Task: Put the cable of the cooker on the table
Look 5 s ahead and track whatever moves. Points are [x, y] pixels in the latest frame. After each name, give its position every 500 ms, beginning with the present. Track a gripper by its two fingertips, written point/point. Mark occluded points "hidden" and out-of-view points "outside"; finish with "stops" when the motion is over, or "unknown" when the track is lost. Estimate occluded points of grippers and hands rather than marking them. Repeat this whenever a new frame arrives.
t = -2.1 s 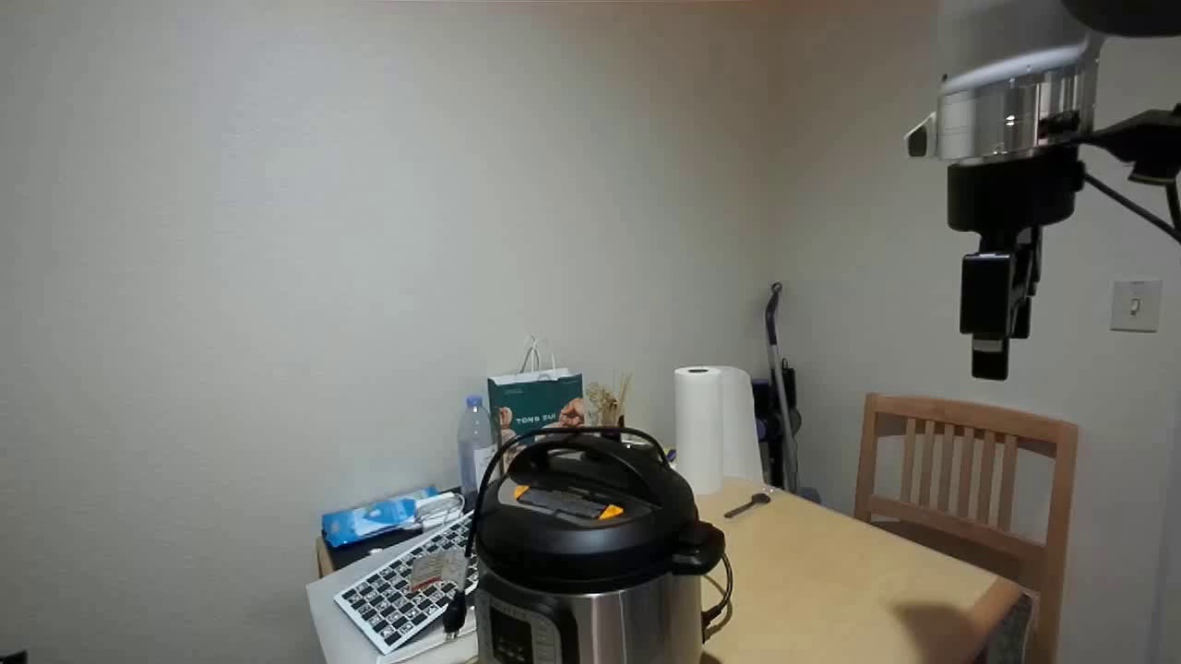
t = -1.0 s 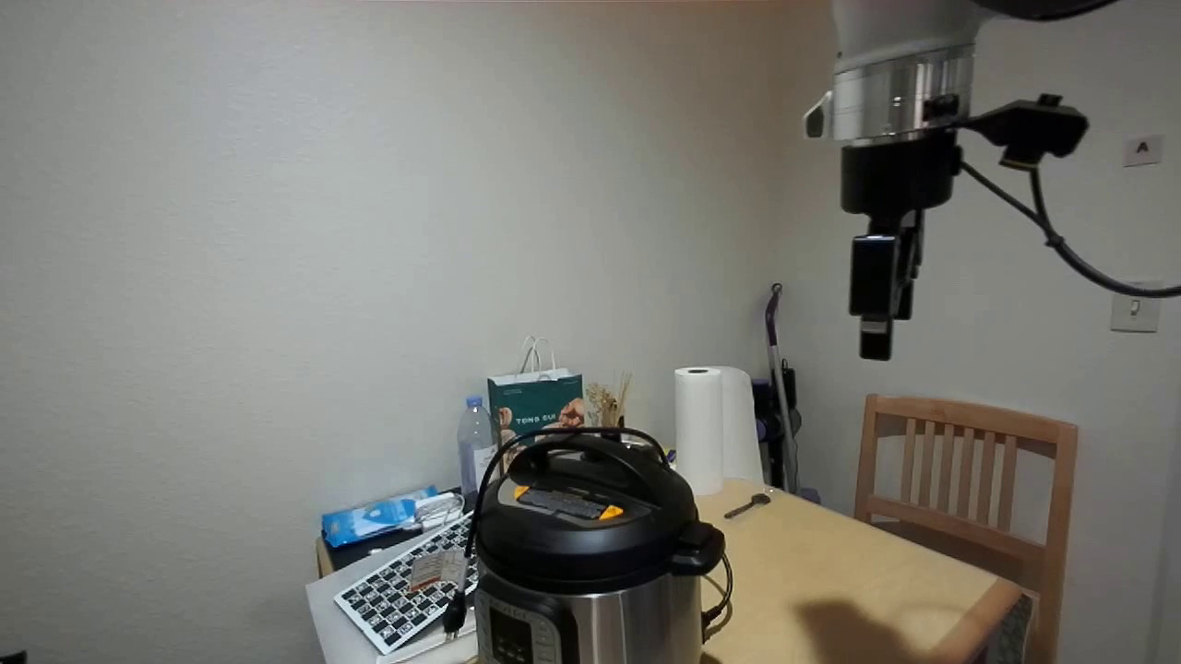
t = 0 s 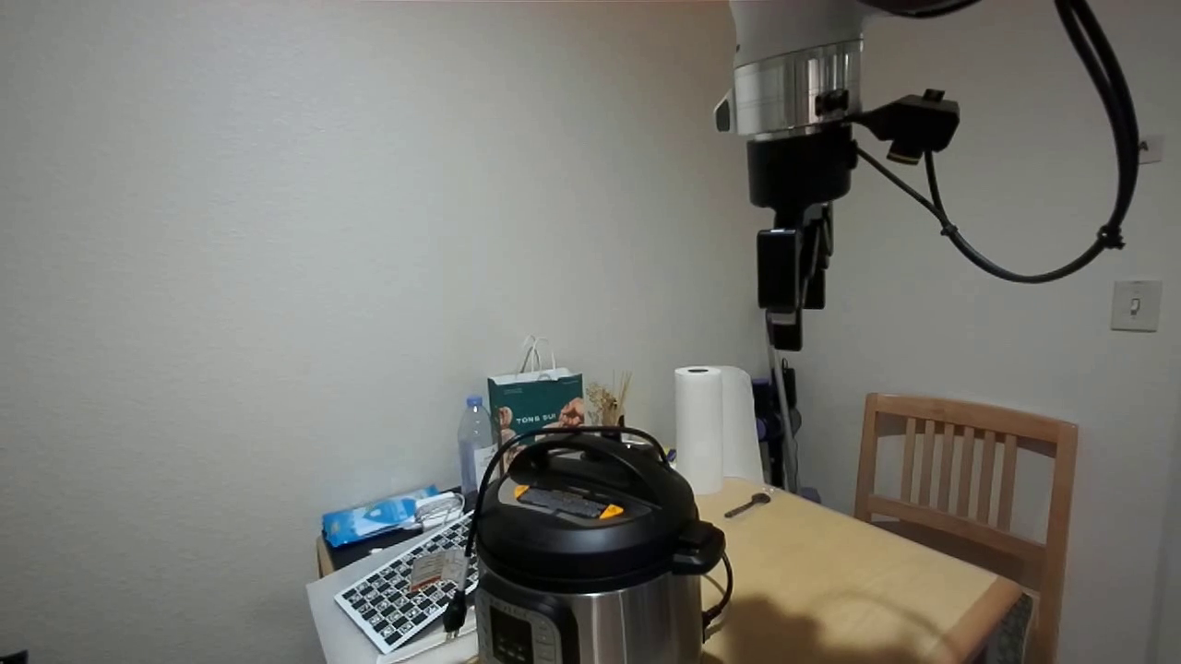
gripper: [813, 309]/[789, 347] [754, 294]/[756, 335] [727, 301]/[731, 342] [685, 296]/[694, 338] [614, 305]/[631, 346] [613, 309]/[630, 349] [634, 377]/[654, 405] [630, 388]/[648, 413] [601, 401]/[624, 426] [598, 412]/[624, 436] [599, 426]/[622, 440]

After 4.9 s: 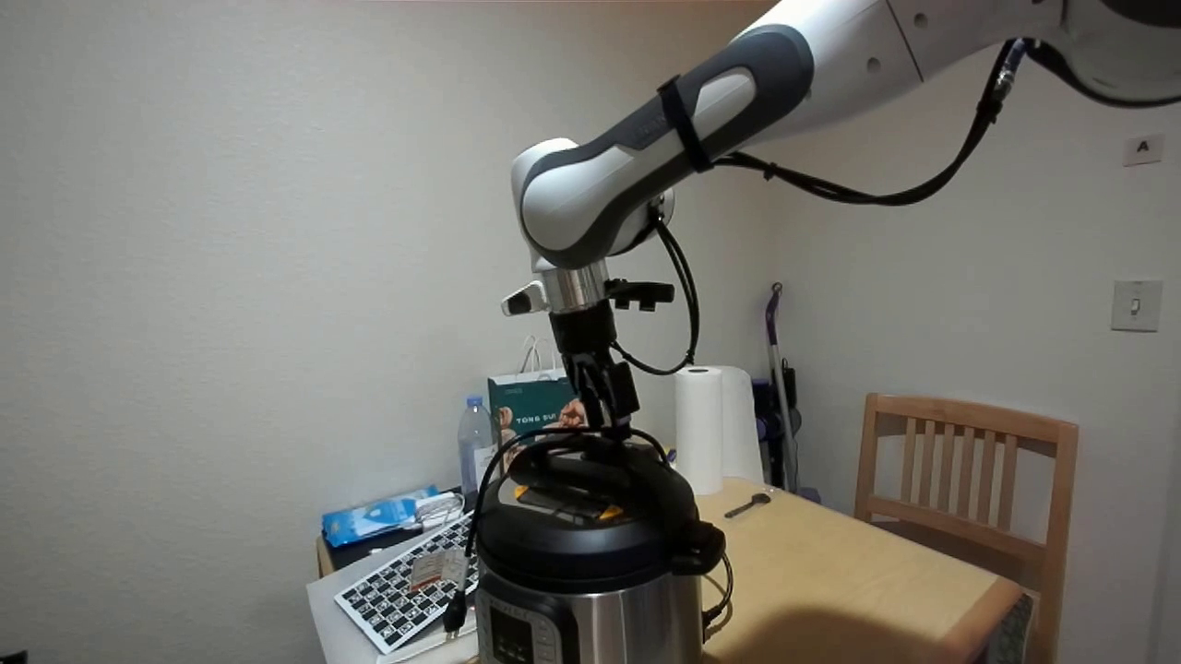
black power cable: [572, 516] [572, 516] [578, 502] [606, 489] [679, 491] [716, 497] [774, 518] [778, 526] [802, 551] [813, 559] [872, 575]
gripper: [599, 425]/[624, 441] [600, 435]/[609, 441] [605, 417]/[607, 419] [656, 397]/[656, 400] [711, 408]/[710, 411] [735, 397]/[733, 399] [807, 416]/[804, 419] [804, 423]/[800, 426] [826, 456]/[821, 459] [835, 458]/[829, 460] [907, 477]/[901, 480]

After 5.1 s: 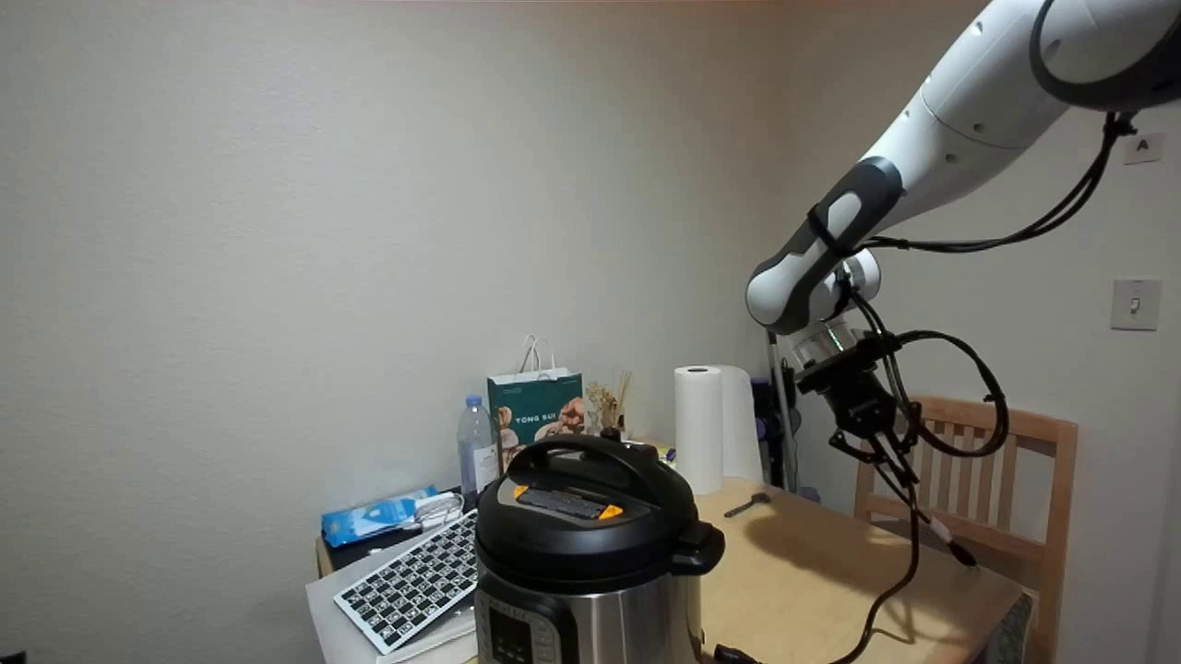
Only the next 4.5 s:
black power cable: [880, 577] [874, 570] [868, 563] [858, 551] [846, 533] [834, 517] [818, 517] [799, 531] [800, 539] [801, 548]
gripper: [915, 482]/[909, 484] [899, 492]/[893, 495] [878, 479]/[872, 481] [874, 441]/[869, 442] [866, 439]/[862, 440] [840, 412]/[838, 412] [810, 421]/[808, 420] [792, 438]/[789, 439] [814, 449]/[797, 452] [831, 435]/[798, 443]

